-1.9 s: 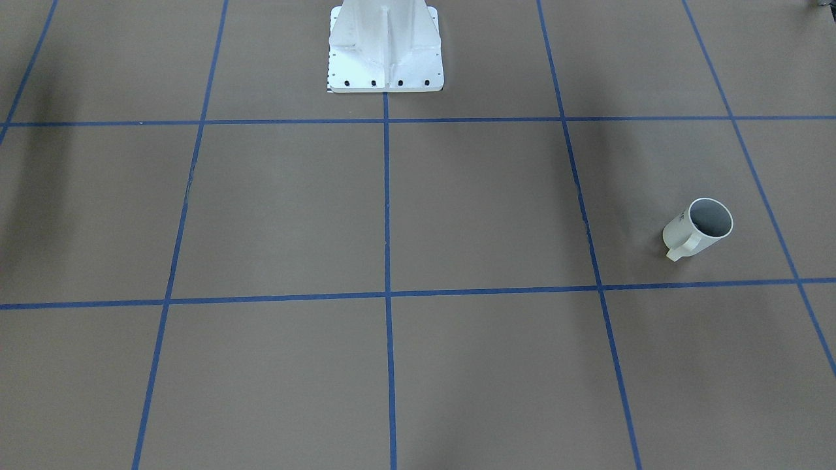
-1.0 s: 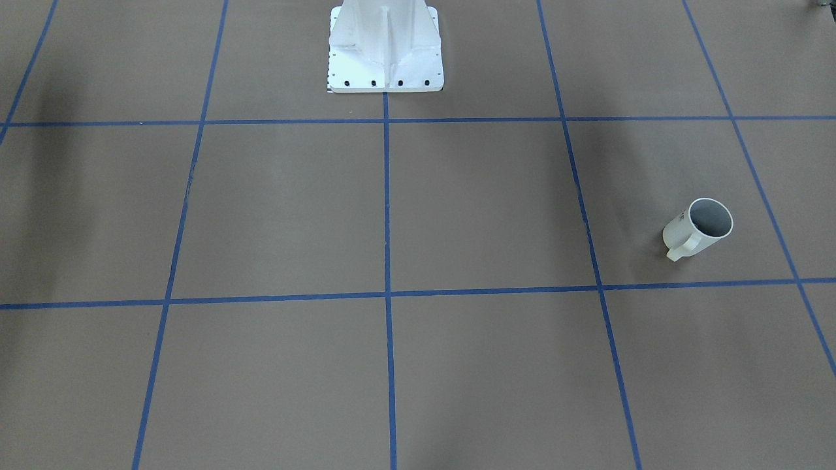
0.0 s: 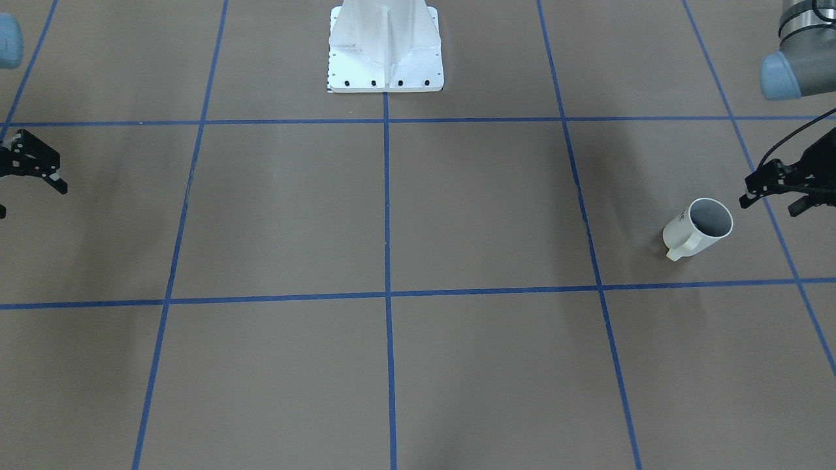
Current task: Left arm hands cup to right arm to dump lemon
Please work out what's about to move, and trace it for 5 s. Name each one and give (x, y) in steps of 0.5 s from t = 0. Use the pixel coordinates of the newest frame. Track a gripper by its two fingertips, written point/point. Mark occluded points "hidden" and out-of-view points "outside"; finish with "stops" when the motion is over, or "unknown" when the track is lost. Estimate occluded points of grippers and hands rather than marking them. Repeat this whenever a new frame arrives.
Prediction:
white mug: (698, 228) (698, 228) (696, 227) (694, 224) (676, 239) (652, 261) (614, 279) (532, 283) (478, 271) (430, 257) (401, 238)
yellow-green lemon slice: hidden hidden hidden hidden hidden hidden hidden hidden hidden (408, 251) (395, 237)
robot's left gripper: (789, 213)/(743, 205) (758, 223)/(718, 218) (734, 223)/(719, 221) (725, 222)/(724, 222) (719, 219)/(718, 219) (704, 243)/(702, 244) (649, 256)/(648, 257) (559, 254)/(558, 255) (498, 249)/(498, 251) (449, 231)/(449, 233) (404, 198)/(404, 200)
robot's right gripper: (63, 192)/(5, 215) (71, 192)/(14, 215) (71, 192)/(14, 215) (72, 192)/(15, 216) (92, 206)/(33, 235) (140, 229)/(78, 262) (231, 233)/(172, 271) (304, 223)/(251, 260) (360, 204)/(311, 233) (378, 194)/(329, 218) (381, 191)/(332, 214)

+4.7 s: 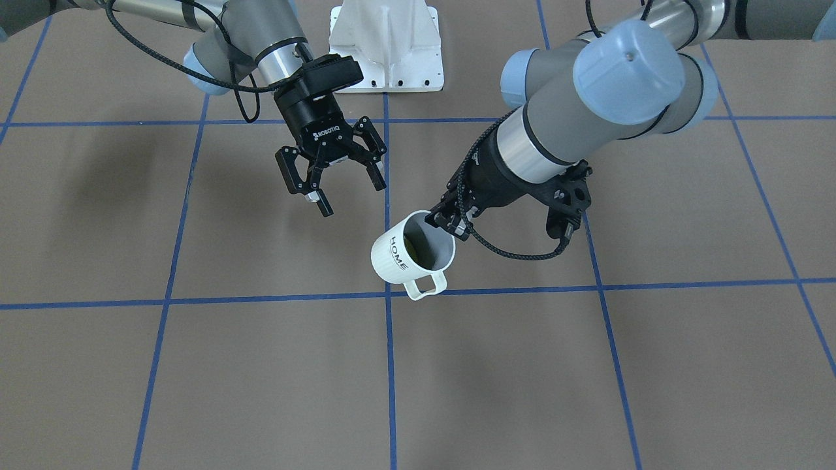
white mug: (413, 252) (394, 231) (376, 210) (357, 189) (355, 188) (354, 188) (331, 200) (270, 226) (186, 236) (106, 206) (25, 177)
yellow-green lemon slice: (408, 251) (388, 230) (369, 208) (349, 187) (348, 187) (347, 188) (325, 201) (265, 227) (206, 243) hidden hidden
robot's left gripper: (432, 220)/(431, 222) (393, 185)/(393, 187) (378, 163)/(377, 164) (374, 156)/(373, 158) (375, 148)/(369, 159) (412, 130)/(385, 167) (489, 162)/(457, 196) (579, 207)/(546, 225) (668, 244)/(627, 245) (775, 251)/(725, 242) (809, 245)/(757, 236)
robot's right gripper: (381, 191)/(332, 215) (380, 191)/(331, 215) (378, 193)/(328, 216) (377, 194)/(327, 216) (379, 194)/(334, 215) (376, 194)/(332, 215) (358, 205)/(309, 226) (306, 234)/(252, 258) (212, 242)/(150, 270) (133, 214)/(68, 239) (51, 176)/outside

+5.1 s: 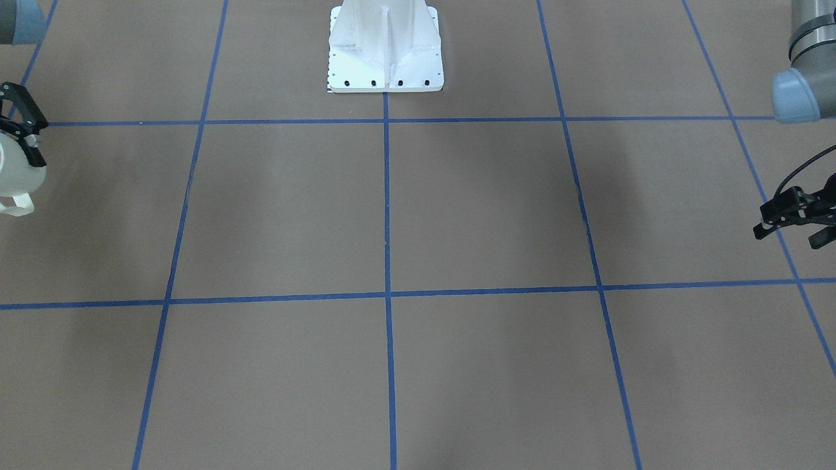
robot's right gripper: (35, 169)/outside outside outside outside outside outside outside outside outside outside outside

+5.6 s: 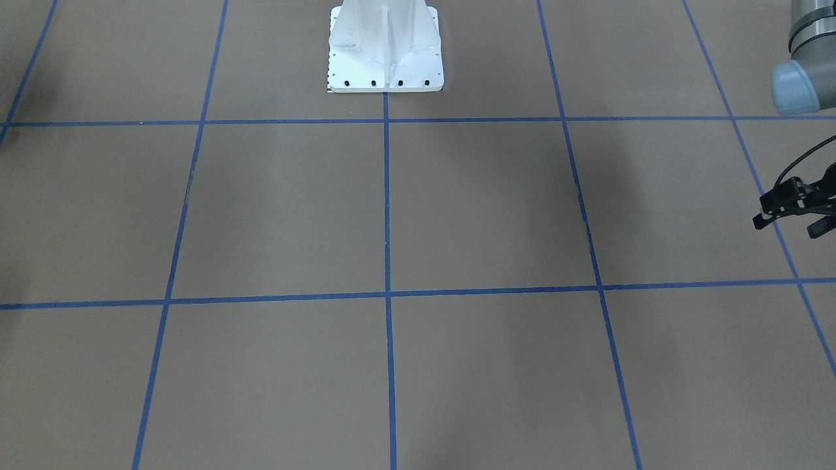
white mug: hidden hidden (0, 197) (19, 222) (42, 253) (68, 281) (162, 269) (255, 257) (348, 245) (372, 233) (387, 225)
robot's left gripper: (808, 234)/(757, 226) (807, 234)/(757, 225) (804, 236)/(753, 227) (781, 230)/(733, 217) (734, 219)/(691, 209) (634, 202)/(591, 201) (544, 212)/(497, 219) (500, 220)/(449, 233) (476, 216)/(424, 231) (464, 217)/(412, 231) (446, 214)/(402, 224)
robot's right gripper: outside outside outside (16, 220)/outside (44, 251)/outside (119, 276)/(58, 319) (207, 296)/(145, 330) (295, 289)/(239, 312) (368, 254)/(318, 271) (400, 236)/(352, 251) (411, 233)/(363, 248)

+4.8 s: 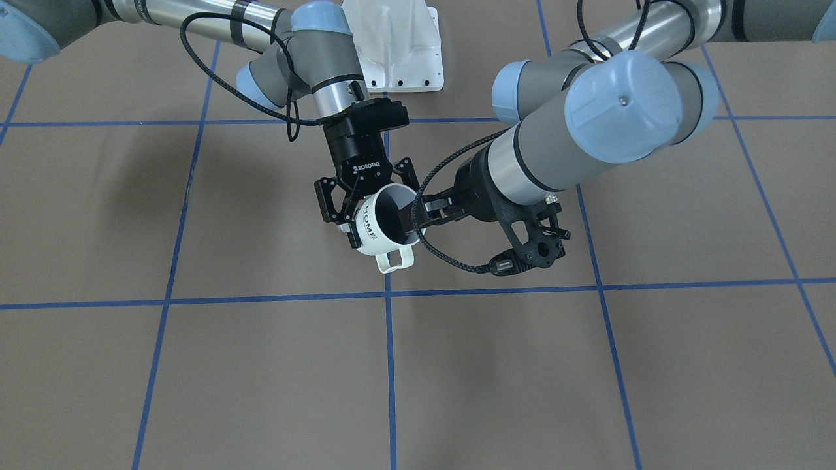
white mug: (387, 225) (388, 226) (388, 227) (389, 228) (388, 230) (387, 231) (387, 233) (389, 235) (417, 238) (466, 241) (514, 244)
robot's left gripper: (453, 215)/(405, 227) (440, 212)/(400, 220) (428, 215)/(411, 219) (426, 216)/(413, 218) (420, 217)/(418, 217) (420, 218)/(418, 218) (420, 221)/(418, 221) (420, 223)/(418, 223) (428, 233)/(426, 234) (456, 244)/(454, 245) (524, 245)/(522, 245)
robot's right gripper: (408, 233)/(360, 249) (412, 234)/(363, 249) (410, 236)/(361, 251) (409, 237)/(360, 251) (410, 236)/(360, 251) (411, 230)/(357, 246) (406, 209)/(350, 227) (402, 175)/(347, 195) (379, 175)/(322, 194) (319, 219)/(256, 242) (227, 235)/(160, 254)

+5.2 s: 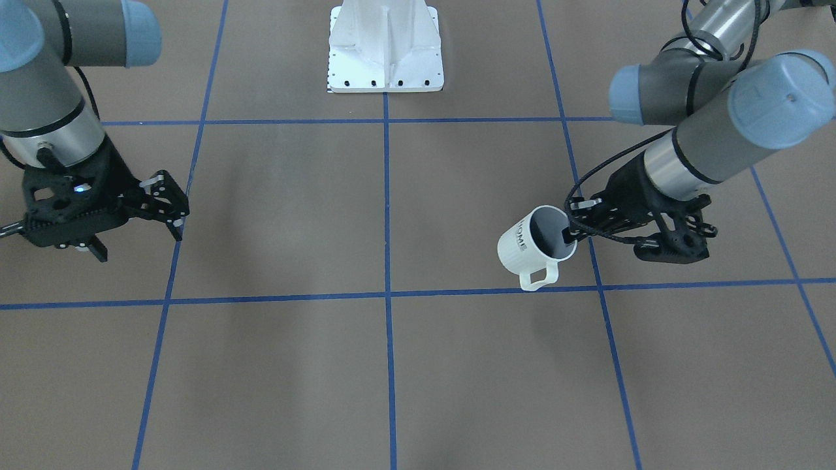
white mug: (537, 245) (590, 239) (642, 232) (695, 225) stops
robot's left gripper: (567, 239)/(565, 239) (675, 229)/(673, 229) (725, 221)/(723, 221) (727, 221)/(725, 220) (730, 222)/(717, 219) (778, 223)/(730, 212) outside/(829, 192) outside outside stops
robot's right gripper: (177, 237)/(108, 256) (68, 236)/outside outside outside outside outside outside outside outside outside outside

